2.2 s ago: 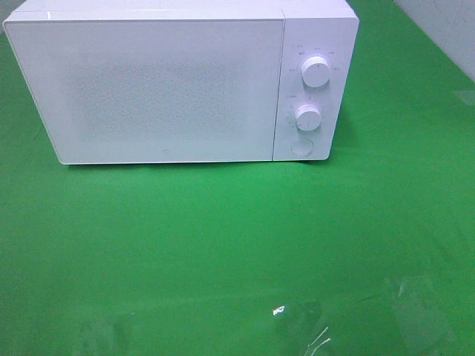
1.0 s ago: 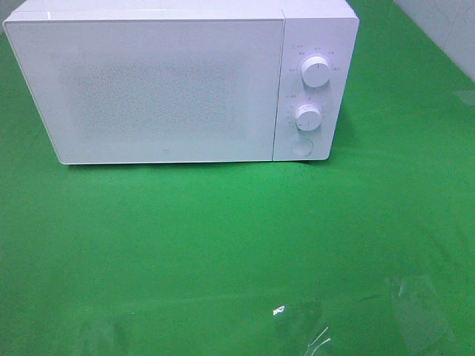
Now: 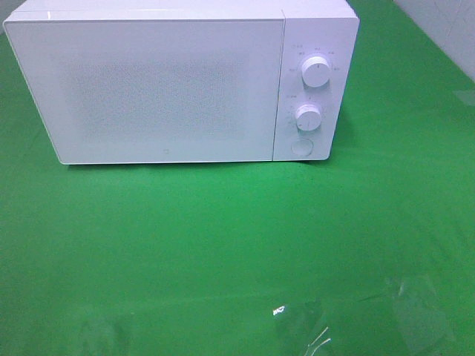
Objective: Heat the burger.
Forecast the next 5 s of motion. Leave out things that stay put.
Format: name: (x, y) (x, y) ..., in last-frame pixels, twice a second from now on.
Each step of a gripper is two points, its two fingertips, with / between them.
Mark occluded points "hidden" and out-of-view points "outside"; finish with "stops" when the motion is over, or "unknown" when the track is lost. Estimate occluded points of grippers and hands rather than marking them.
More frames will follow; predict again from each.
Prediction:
black robot gripper: outside outside outside outside (377, 115)/(382, 110) (324, 148)/(330, 145) (322, 142)/(327, 145) (335, 148)/(335, 154) (326, 154)/(327, 160) (317, 153)/(317, 159) (311, 151)/(311, 156)

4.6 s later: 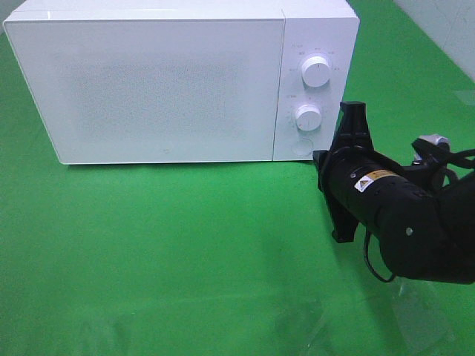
white microwave door: (154, 91) (154, 91) (154, 91) (154, 91) (154, 91) (143, 120) (106, 148) (73, 169) stops
black robot gripper: (315, 153)/(315, 159) (310, 150)/(310, 156) (305, 147)/(306, 153) (300, 145)/(301, 150) (300, 143)/(301, 149) (300, 143)/(301, 148) (300, 143)/(301, 149) (298, 144)/(299, 150) (289, 154)/(291, 160) (285, 179)/(286, 185) (288, 190)/(290, 200)

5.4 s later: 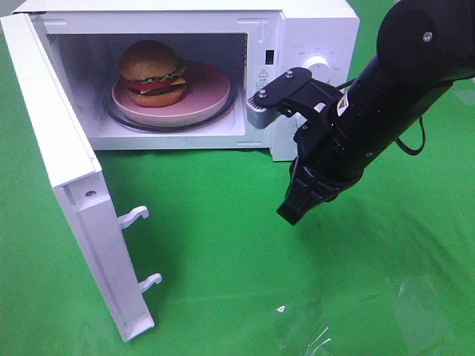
black robot gripper: (295, 176)/(294, 191) (292, 165)/(290, 191) (283, 144)/(286, 177) (274, 129)/(277, 162) (258, 114)/(261, 147) (230, 114)/(233, 148) (206, 113)/(209, 146) (194, 113)/(197, 145) (183, 106)/(186, 139) (183, 109)/(185, 132) (182, 113)/(183, 123)

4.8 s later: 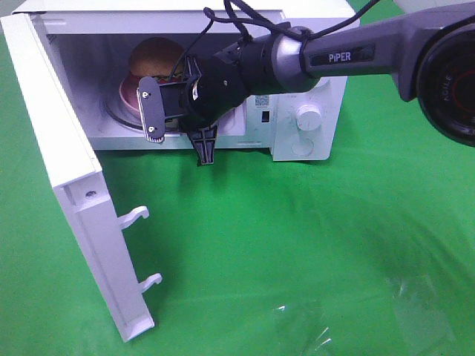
pink plate: (178, 91) (180, 91) (183, 96) (178, 95) (176, 101) (194, 121) (222, 146) (250, 166) (288, 183) (330, 200) (408, 193)
burger: (161, 70) (163, 71) (166, 76) (159, 73) (152, 79) (167, 102) (196, 122) (224, 138) (259, 152) (299, 165) (385, 151)
black robot gripper: (182, 113)/(183, 124) (183, 113)/(183, 122) (186, 118)/(187, 127) (191, 117)/(192, 126) (203, 128)/(205, 136) (229, 147)/(231, 156) (256, 172)/(258, 181) (289, 193)/(290, 202) (334, 212)/(335, 221) (381, 230)/(383, 239) (446, 217)/(448, 226)

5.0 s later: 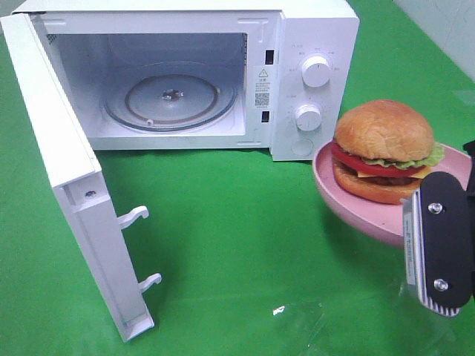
pink plate: (408, 193) (439, 168) (469, 142) hidden hidden hidden hidden (472, 261) (470, 251) (468, 242) (468, 242)
black robot gripper: (446, 217)/(448, 226) outside outside outside outside outside (466, 247)/(464, 261) (468, 230)/(456, 261) outside outside outside

